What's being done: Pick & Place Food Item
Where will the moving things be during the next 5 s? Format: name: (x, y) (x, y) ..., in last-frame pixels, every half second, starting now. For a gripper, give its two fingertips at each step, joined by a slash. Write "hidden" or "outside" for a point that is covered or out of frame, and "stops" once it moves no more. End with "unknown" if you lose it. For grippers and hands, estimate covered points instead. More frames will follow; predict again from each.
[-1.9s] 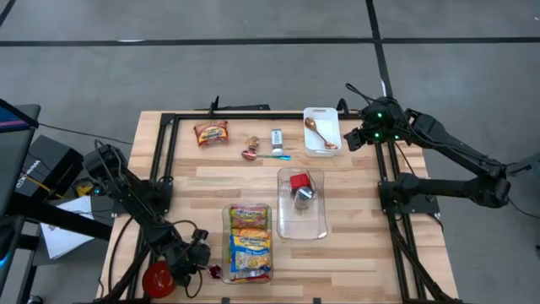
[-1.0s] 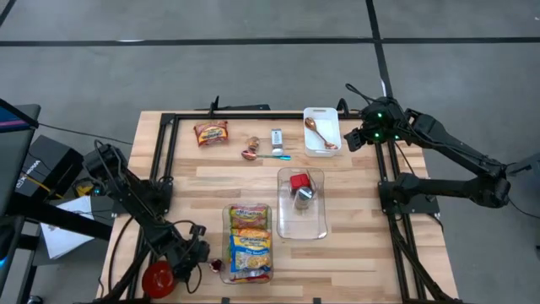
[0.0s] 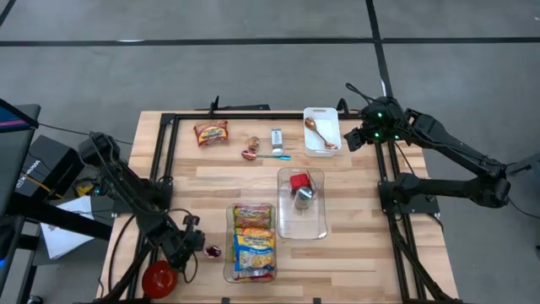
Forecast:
iridescent metal spoon: (195, 251) (193, 229) (211, 193) (235, 163) (256, 169) (253, 180) (247, 187) (245, 185) (245, 184) (246, 181) (266, 164)
robot's left gripper: (199, 249)/(199, 250) (194, 228)/(194, 228) (208, 202)/(208, 202) (242, 154)/(242, 154) (261, 167)/(261, 167) (258, 179)/(258, 180) (250, 187)/(250, 187) (249, 183)/(249, 183) (249, 183)/(249, 183) (251, 179)/(250, 180) (248, 163)/(243, 167)
robot's right gripper: (344, 136)/(349, 134) (344, 136)/(348, 134) (338, 135)/(342, 132) (313, 129)/(314, 125) (302, 131)/(302, 123) (285, 152)/(283, 144) (274, 169)/(268, 156) (270, 177)/(263, 166) (267, 174)/(264, 169) (267, 173)/(267, 173) (276, 169)/(276, 169)

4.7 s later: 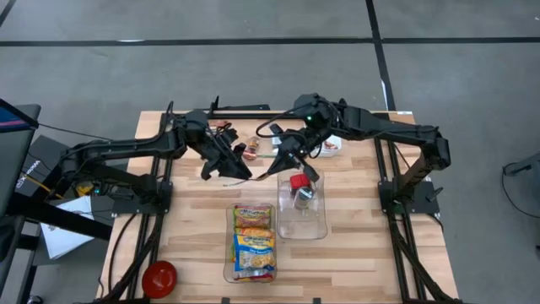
iridescent metal spoon: (246, 180) (279, 154) (308, 132) (323, 130) (337, 128) (332, 129) stops
robot's left gripper: (252, 176)/(249, 178) (243, 154)/(237, 159) (240, 150)/(236, 156) (243, 144)/(240, 150) (245, 140)/(243, 146) (247, 151)/(247, 156) stops
robot's right gripper: (269, 173)/(269, 173) (287, 157)/(287, 157) (326, 127)/(326, 127) (341, 113)/(341, 113) (343, 116)/(343, 116) (337, 115)/(337, 115) (335, 115)/(335, 115) (330, 120)/(330, 120) (331, 117)/(331, 117) stops

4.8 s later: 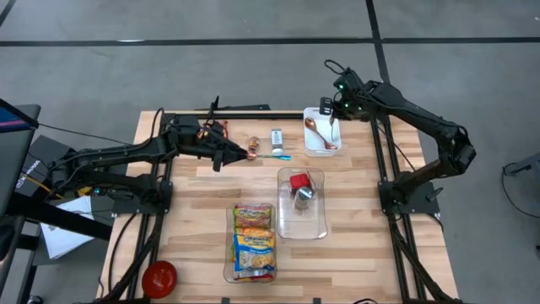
iridescent metal spoon: (332, 127) (330, 126) (329, 125) (325, 125) (320, 128) stops
robot's left gripper: (247, 152)/(247, 156) (248, 157)/(248, 161) (249, 160)/(250, 164) (251, 163)/(251, 167) (251, 160)/(252, 164) (263, 142)/(265, 145) (288, 122)/(292, 123) (294, 118)/(295, 118) (295, 114)/(295, 114) stops
robot's right gripper: (333, 115)/(333, 115) (331, 113)/(335, 113) (333, 109)/(340, 110) (334, 105)/(341, 106) (328, 105)/(334, 105) (338, 100)/(344, 99) (350, 101)/(355, 101) (353, 102)/(359, 102) stops

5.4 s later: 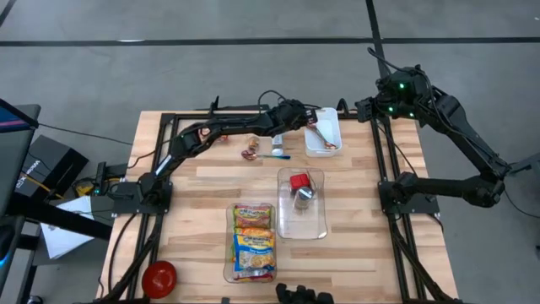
red ramen packet: (211, 133) (211, 133) (211, 133) (211, 133) (211, 133) (211, 133) (211, 133) (211, 133) (211, 132) (210, 132) (223, 138)
robot's left gripper: (305, 116)/(305, 116) (314, 106)/(314, 106) (269, 123)/(270, 125) (224, 142)/(229, 145) (227, 146)/(231, 145) (224, 127)/(228, 130) (227, 138)/(229, 145) (226, 136)/(228, 146) (220, 127)/(222, 135) (220, 128)/(220, 128) (220, 131)/(220, 131)
robot's right gripper: (355, 104)/(361, 102) (355, 104)/(360, 103) (361, 105)/(366, 104) (369, 104)/(374, 103) (368, 104)/(374, 104) (365, 105)/(370, 105) (364, 106)/(369, 105) stops

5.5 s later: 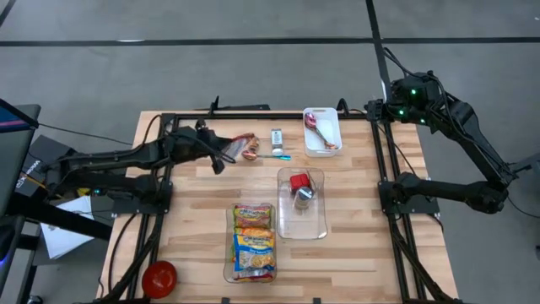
red ramen packet: (239, 145) (244, 169) (249, 193) (253, 211) (256, 218) (259, 225) (259, 227) (258, 228) (256, 226) (252, 223) (251, 223)
robot's left gripper: (232, 140)/(232, 140) (240, 173)/(240, 173) (245, 204)/(245, 204) (249, 221)/(249, 221) (258, 236)/(258, 236) (256, 246)/(257, 249) (257, 211)/(259, 217) (261, 203)/(262, 207) (248, 221)/(248, 221) (248, 211)/(248, 211) (243, 213)/(243, 214)
robot's right gripper: (364, 107)/(370, 106) (364, 107)/(370, 107) (364, 107)/(370, 106) (364, 108)/(370, 107) (363, 121)/(368, 119) (359, 126)/(364, 124) stops

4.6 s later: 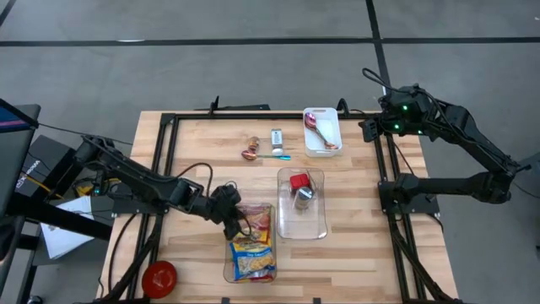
robot's left gripper: (246, 216)/(246, 216) (244, 209)/(245, 211) (253, 213)/(254, 217) (259, 218)/(260, 218) (259, 200)/(260, 202) (237, 165)/(238, 173) (224, 140)/(228, 150) (222, 126)/(227, 136) (221, 116)/(228, 125) (238, 103)/(245, 112) (249, 102)/(257, 108)
robot's right gripper: (359, 124)/(364, 122) (359, 124)/(364, 122) (359, 124)/(364, 122) (360, 125)/(365, 123) (360, 126)/(365, 123) (358, 126)/(362, 121) (351, 130)/(352, 125) (345, 129)/(346, 124) (341, 122)/(343, 117) (337, 117)/(339, 113) (338, 116)/(340, 111)

